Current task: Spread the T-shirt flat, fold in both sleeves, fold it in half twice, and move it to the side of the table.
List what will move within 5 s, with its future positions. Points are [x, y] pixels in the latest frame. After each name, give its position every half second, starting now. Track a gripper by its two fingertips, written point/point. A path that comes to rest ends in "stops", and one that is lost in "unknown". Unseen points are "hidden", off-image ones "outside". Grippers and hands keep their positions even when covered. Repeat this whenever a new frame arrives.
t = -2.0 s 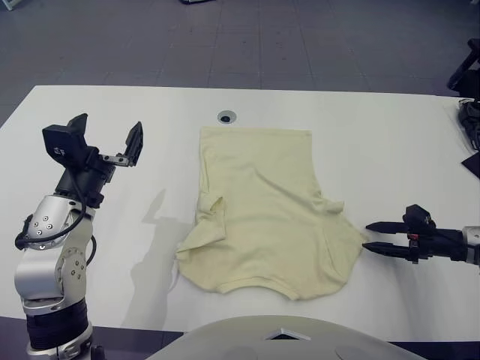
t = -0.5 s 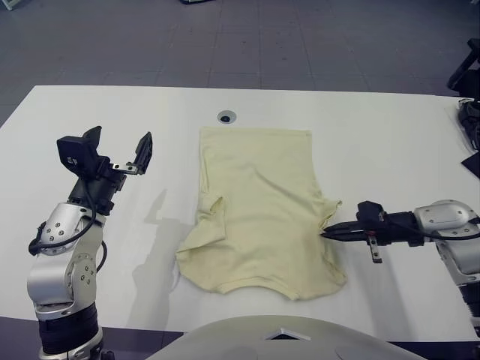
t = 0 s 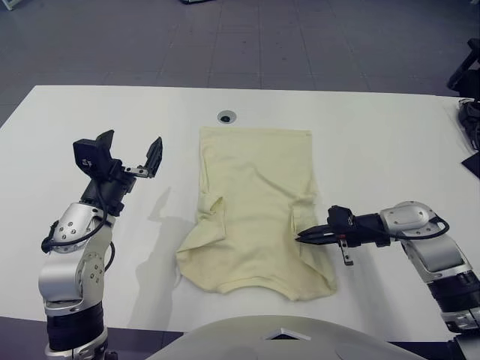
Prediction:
pale yellow T-shirt: [257, 216] [257, 216] [257, 216] [257, 216] [257, 216] [257, 216] [257, 216] [257, 216] [257, 216] [252, 219] [248, 222]
left gripper: [113, 130]/[160, 137] [115, 130]/[163, 138] [143, 172]/[149, 209] [176, 204]/[174, 246] [189, 228]/[184, 260] [188, 247]/[184, 260] [188, 256]/[185, 262] [189, 257]/[186, 263] [189, 257]/[186, 263] [182, 250]/[179, 257] [160, 236]/[156, 244]
right gripper: [298, 235]/[295, 239] [294, 228]/[297, 246] [361, 189]/[351, 224] [350, 216]/[349, 260] [337, 236]/[343, 281] [329, 238]/[337, 283] [323, 240]/[333, 284] [321, 253]/[330, 283] [323, 268]/[326, 278] [324, 251]/[325, 258] [342, 230]/[342, 239]

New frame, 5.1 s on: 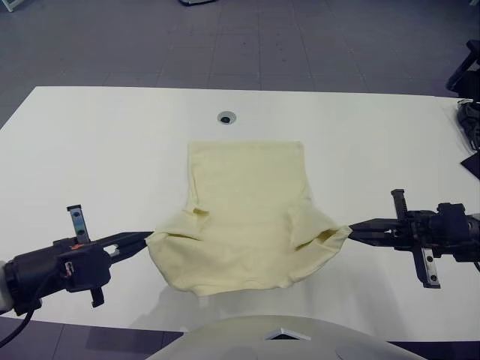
pale yellow T-shirt: [247, 223] [243, 229] [245, 212] [246, 195] [248, 177] [246, 173] [241, 165] [241, 165] [269, 179] [254, 204] [254, 204]
left gripper: [154, 232]/[150, 241] [143, 228]/[137, 238] [157, 199]/[153, 208] [172, 170]/[169, 177] [186, 142]/[185, 146] [178, 136]/[184, 143] [144, 108]/[179, 128] [122, 80]/[162, 99] [127, 75]/[171, 101] [140, 77]/[185, 109] [158, 108]/[195, 138]
right gripper: [348, 227]/[348, 236] [359, 224]/[359, 235] [345, 196]/[344, 205] [330, 168]/[328, 174] [316, 139]/[313, 144] [312, 129]/[308, 135] [328, 103]/[311, 118] [286, 123]/[278, 157] [298, 148]/[310, 182] [253, 179]/[256, 219] [257, 138]/[240, 176]

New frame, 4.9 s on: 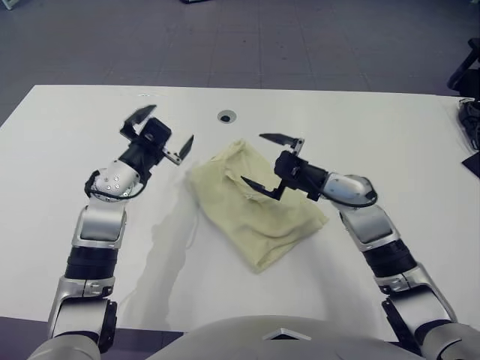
pale yellow T-shirt: [254, 204] [254, 204] [254, 204] [254, 204] [255, 203] [256, 201] [257, 198] [258, 196] stops
left gripper: [156, 105]/[193, 135] [168, 121]/[199, 152] [181, 138]/[204, 169] [181, 138]/[204, 169] [183, 138]/[206, 170] [186, 139]/[208, 171] [186, 140]/[209, 172] [187, 142]/[209, 173] [187, 142]/[209, 173] [187, 142]/[209, 173] [164, 120]/[194, 153]
right gripper: [259, 135]/[241, 176] [246, 152]/[235, 177] [232, 168]/[229, 178] [230, 177]/[229, 181] [231, 173]/[228, 183] [232, 170]/[229, 181] [234, 173]/[233, 175] [244, 163]/[242, 165] [263, 147]/[258, 153] [282, 131]/[274, 140] [297, 140]/[291, 163]

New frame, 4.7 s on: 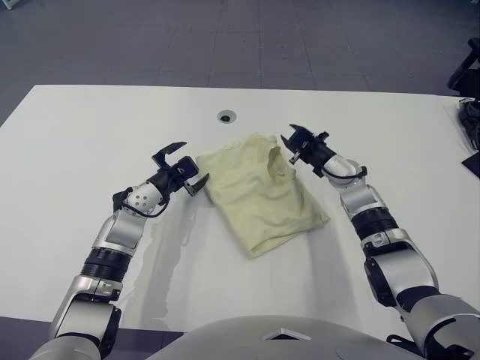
pale yellow T-shirt: [259, 194] [259, 194] [261, 193] [262, 198] [262, 206] [262, 215] [254, 216] stops
left gripper: [187, 142]/[209, 173] [149, 106]/[184, 140] [134, 91]/[174, 127] [141, 96]/[179, 133] [155, 104]/[188, 142] [168, 112]/[197, 152] [175, 118]/[201, 158] [188, 170]/[199, 212] [200, 212]/[198, 253] [207, 232]/[202, 264] [212, 248]/[207, 269]
right gripper: [289, 124]/[281, 135] [302, 150]/[298, 181] [302, 169]/[306, 207] [294, 180]/[303, 218] [286, 191]/[297, 229] [278, 201]/[291, 239] [266, 173]/[269, 217] [302, 174]/[299, 215] [302, 209]/[309, 243] [295, 231]/[306, 257] [290, 249]/[302, 267]

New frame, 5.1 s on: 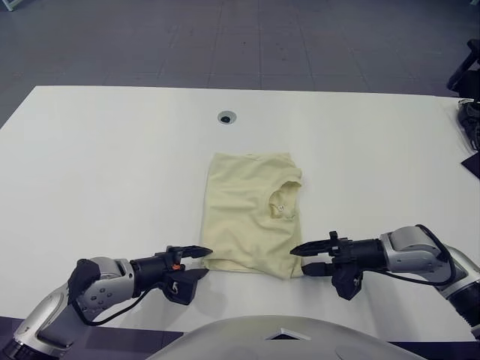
left gripper: [213, 251]/[209, 270] [210, 263]/[209, 267] [207, 256]/[205, 263] [207, 252]/[204, 262] [207, 248]/[204, 261] [206, 244]/[203, 259] [205, 246]/[202, 257] [203, 247]/[201, 254] [203, 247]/[201, 254] [202, 252]/[200, 259] [198, 263]/[197, 269]
right gripper: [289, 252]/[301, 268] [288, 263]/[292, 266] [289, 263]/[293, 267] [289, 264]/[292, 268] [288, 265]/[292, 270] [288, 266]/[292, 271] [283, 257]/[291, 272] [277, 248]/[291, 273] [275, 253]/[289, 272] [277, 258]/[291, 269] [289, 260]/[300, 266]

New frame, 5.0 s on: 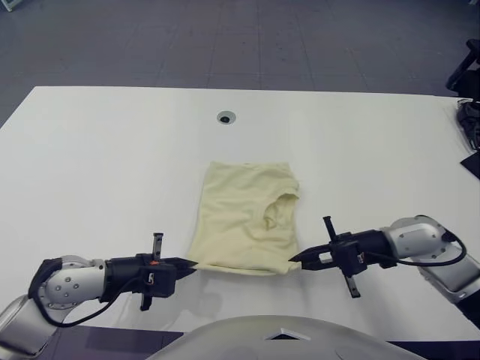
pale yellow T-shirt: [247, 220] [253, 249] [253, 235] [252, 222] [245, 209] [267, 196] [288, 182] [314, 173] [356, 181] [375, 183] [387, 182]
left gripper: [198, 263]/[197, 269] [196, 296]/[193, 304] [201, 247]/[200, 254] [207, 197]/[206, 203] [205, 165]/[207, 173] [179, 136]/[198, 149] [152, 106]/[188, 125] [131, 83]/[180, 105] [127, 83]/[179, 106] [131, 88]/[182, 111] [137, 93]/[186, 115]
right gripper: [289, 260]/[300, 266] [313, 271]/[327, 277] [308, 234]/[318, 240] [303, 196]/[309, 203] [299, 171]/[297, 183] [310, 158]/[300, 176] [321, 146]/[303, 169] [341, 136]/[314, 162] [396, 135]/[355, 153] [403, 135]/[360, 152] [399, 132]/[362, 155]

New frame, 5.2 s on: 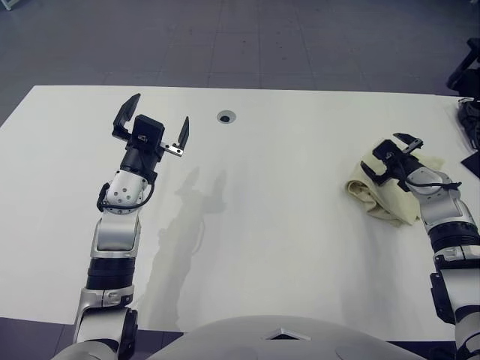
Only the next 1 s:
pale yellow T-shirt: [394, 182] [383, 188] [371, 194]
right gripper: [393, 134]/[361, 161] [368, 131]/[340, 163] [343, 127]/[320, 164]

